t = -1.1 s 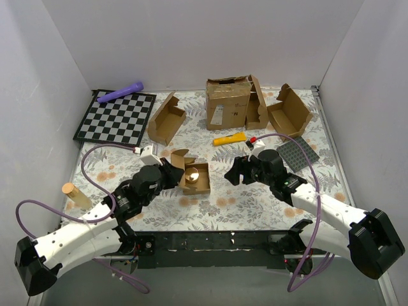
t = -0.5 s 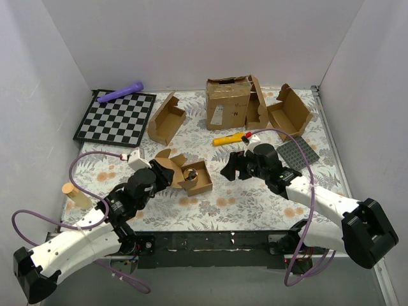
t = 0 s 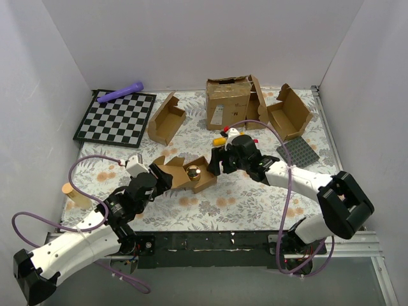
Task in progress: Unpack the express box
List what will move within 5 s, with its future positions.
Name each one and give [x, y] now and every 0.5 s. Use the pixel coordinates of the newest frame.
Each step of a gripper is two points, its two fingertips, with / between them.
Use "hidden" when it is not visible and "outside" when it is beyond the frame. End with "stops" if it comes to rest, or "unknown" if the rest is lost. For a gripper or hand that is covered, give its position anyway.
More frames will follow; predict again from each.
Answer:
small cardboard box with hinged lid: [189, 175] [190, 175] [195, 173] [198, 172] stops
small round jar with shiny copper lid: [193, 173] [194, 172] [202, 172] [208, 172] [209, 172] [209, 172] [209, 172] [209, 172] [209, 172] hidden hidden
robot's left gripper: [160, 180]/[171, 175] [159, 181]/[172, 176] [161, 181]/[174, 176] [167, 180]/[180, 176] [167, 177]/[181, 173] [161, 166]/[179, 160] [158, 171]/[175, 164] [157, 174]/[175, 167] stops
robot's right gripper: [208, 168]/[221, 163] [210, 166]/[219, 163] [218, 171]/[222, 170] [225, 175]/[228, 175] [223, 179]/[230, 178] [219, 159]/[235, 154] [206, 171]/[220, 162] [203, 175]/[218, 165] [203, 176]/[216, 167] [204, 174]/[214, 167] [212, 159]/[223, 153]

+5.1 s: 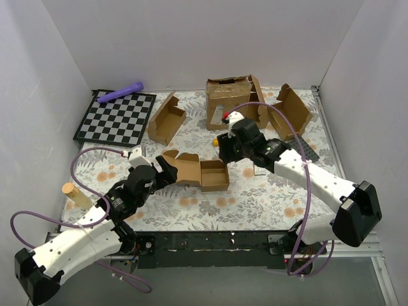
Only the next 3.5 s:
robot's left gripper: [158, 174]/[176, 168] [158, 172]/[175, 166] [155, 171]/[173, 164] [155, 172]/[173, 165] [158, 173]/[176, 166] [161, 164]/[182, 157] [174, 160]/[196, 151] [171, 163]/[193, 155]
robot's right gripper: [221, 155]/[233, 150] [238, 165]/[250, 163] [238, 165]/[250, 163] [239, 164]/[252, 162] [235, 151]/[252, 148] [235, 156]/[255, 149] [238, 161]/[259, 153] [242, 161]/[263, 156]

